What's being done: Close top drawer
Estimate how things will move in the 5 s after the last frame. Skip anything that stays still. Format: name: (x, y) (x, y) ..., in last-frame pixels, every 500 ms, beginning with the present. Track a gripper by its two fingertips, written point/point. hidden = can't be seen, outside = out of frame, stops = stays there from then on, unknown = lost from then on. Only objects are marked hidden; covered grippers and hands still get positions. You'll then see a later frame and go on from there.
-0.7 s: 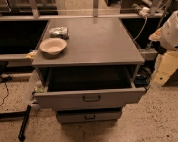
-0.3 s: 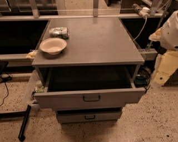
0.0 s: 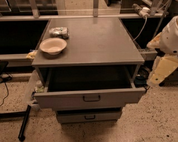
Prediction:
gray drawer with black handle: (90, 87) (90, 87) (90, 87) (90, 87) (90, 87) (90, 87) (90, 87) (89, 86) (89, 81) (89, 77) (89, 77)
robot gripper: (147, 46)/(149, 84) (136, 74)/(138, 88) (126, 94)/(128, 98) (121, 103)/(122, 106) (121, 103)/(122, 106) (121, 102)/(122, 105) (119, 99)/(119, 101) (116, 94)/(116, 96) (114, 86)/(114, 89) (112, 80)/(112, 83) (112, 82)/(112, 84)

